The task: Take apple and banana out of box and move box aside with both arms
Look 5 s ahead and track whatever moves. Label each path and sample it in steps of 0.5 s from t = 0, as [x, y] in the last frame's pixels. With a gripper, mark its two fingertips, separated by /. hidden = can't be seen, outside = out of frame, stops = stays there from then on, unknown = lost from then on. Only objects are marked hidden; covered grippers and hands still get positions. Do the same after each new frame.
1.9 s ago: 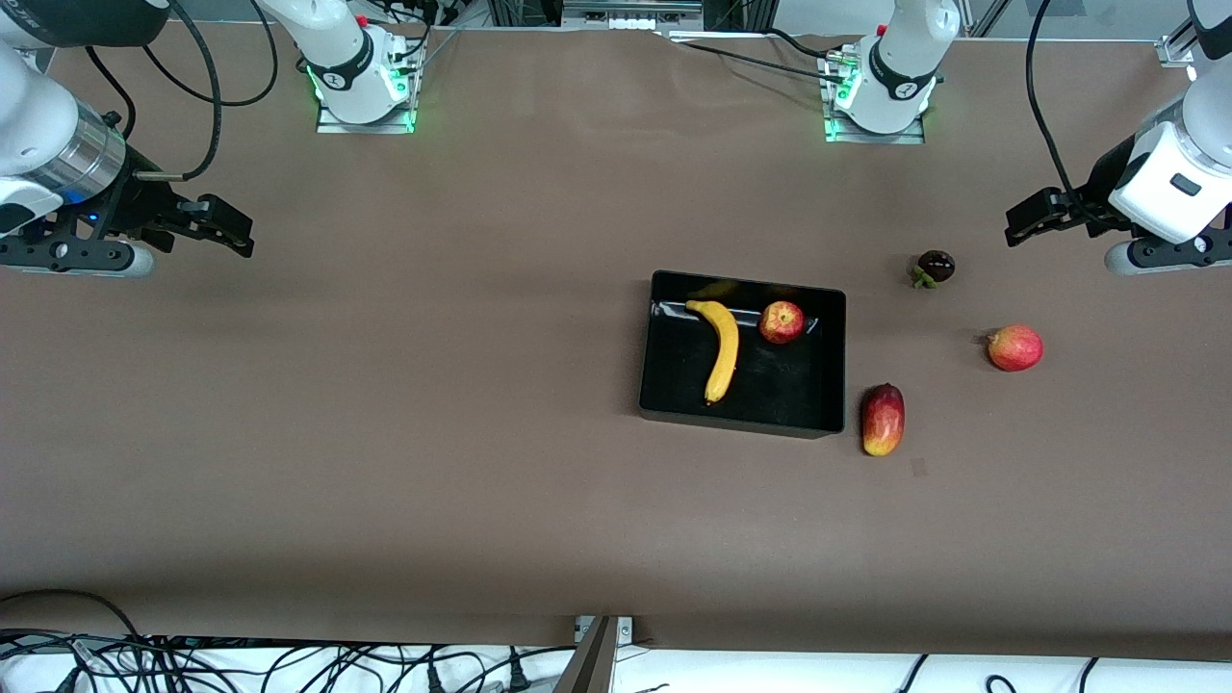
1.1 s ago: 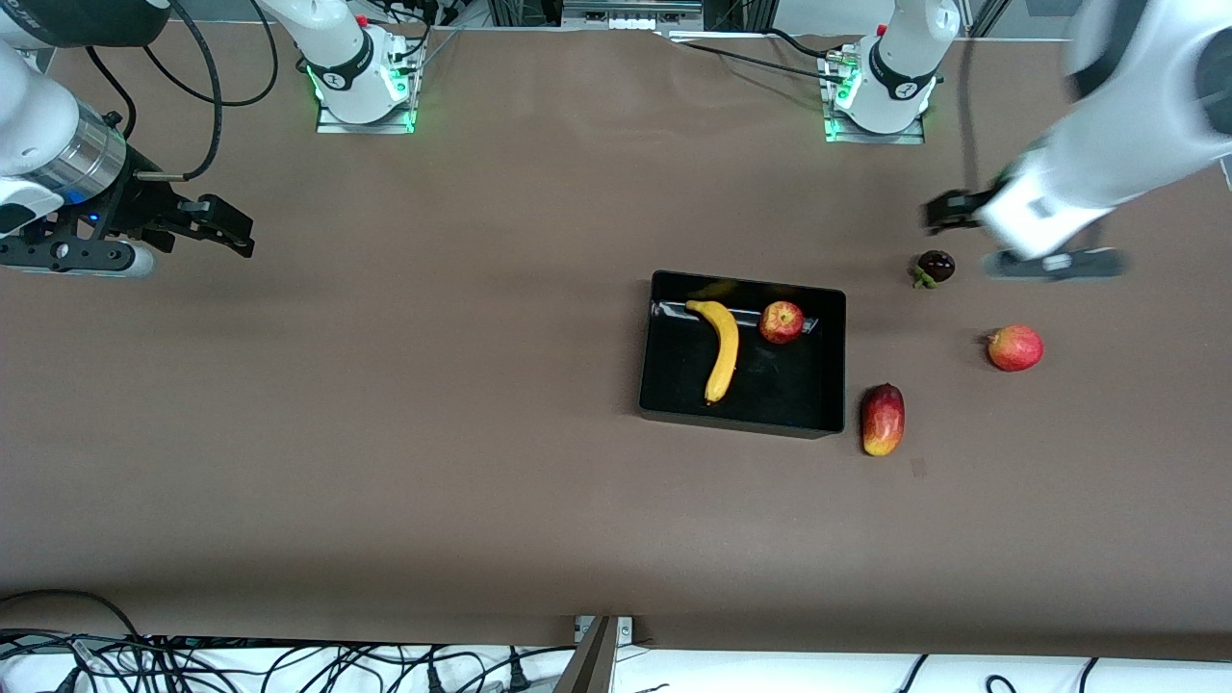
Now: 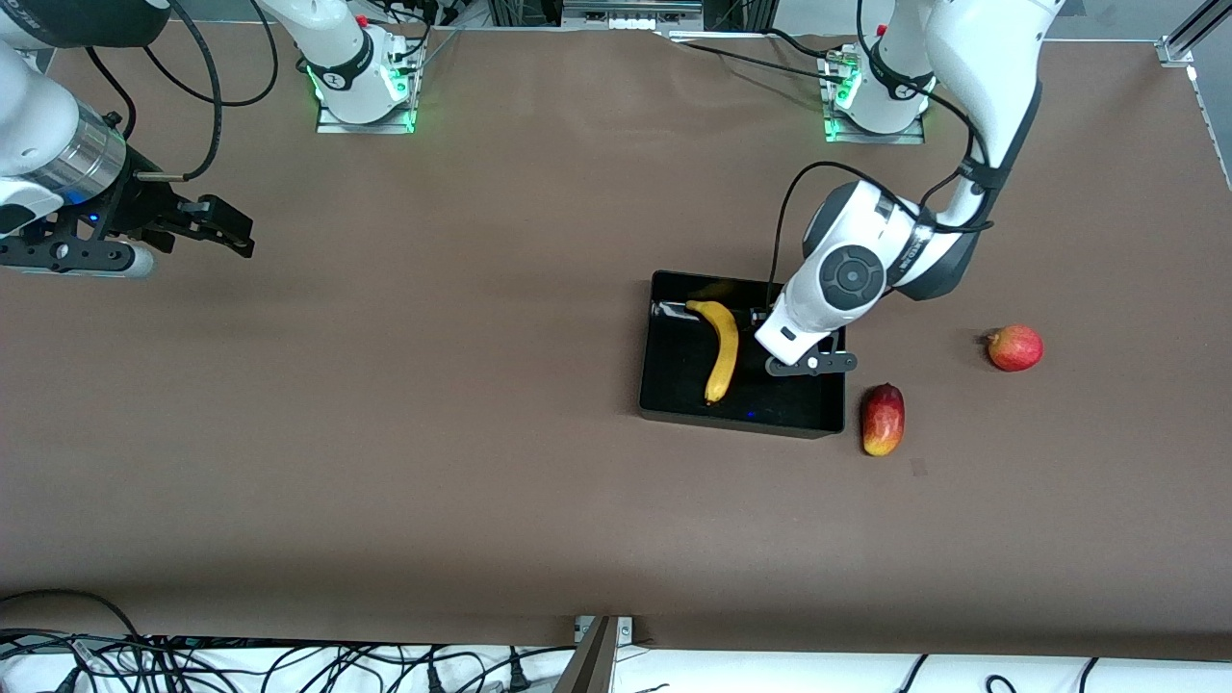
red-yellow apple: hidden hidden [824, 304] [930, 308] hidden [899, 312] stops
yellow banana: [720, 348] [720, 348] [720, 348] [720, 348] [720, 348] [720, 348] [720, 348] [718, 348] [707, 346] [710, 341] [828, 337]
robot's left gripper: [756, 326]/[808, 322] [755, 326]/[794, 326] [789, 321]/[827, 320] [910, 310]/[950, 318] [878, 308]/[912, 316] [878, 319]/[929, 332] [788, 322]/[845, 330] [693, 351]/[743, 355] [692, 347]/[718, 349] [704, 344]/[722, 345] [792, 329]/[813, 330]

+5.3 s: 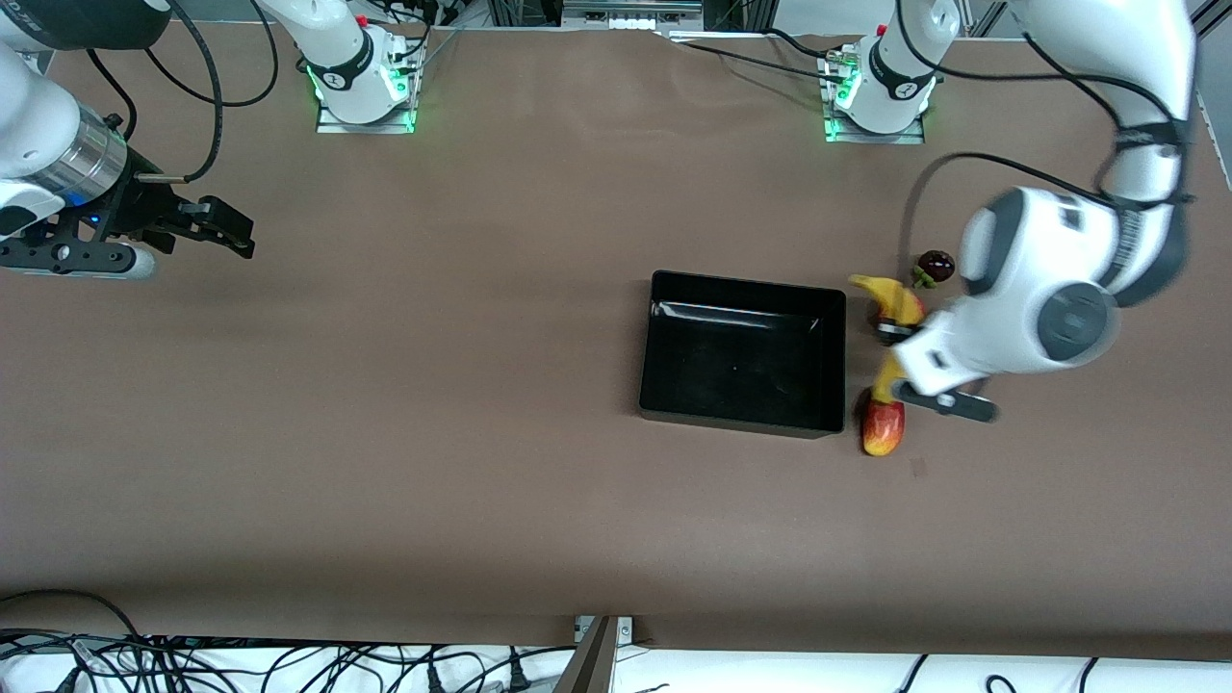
yellow banana: [891, 335] [942, 369] [946, 382] stops
black rectangular box: [743, 354] [743, 354] [743, 354] [743, 354] [743, 354] [738, 354] [714, 362] [590, 386] [439, 396] [358, 385] [353, 368]
robot's left gripper: [890, 341]/[911, 346] [938, 383]/[956, 392] [939, 388]/[963, 402] [964, 342]/[1020, 371] [996, 269]/[1068, 280] [1059, 245]/[1139, 245] [1054, 249]/[1132, 246] [1050, 248]/[1128, 245] stops
robot's right gripper: [175, 247]/[247, 252] [190, 249]/[264, 251] [323, 277]/[391, 267] [516, 321]/[576, 316] [602, 318]/[655, 318] [623, 328]/[652, 328] [622, 340]/[624, 340] [493, 369]/[496, 368] [317, 395]/[320, 394] [250, 368]/[253, 368] [262, 358]/[268, 357]

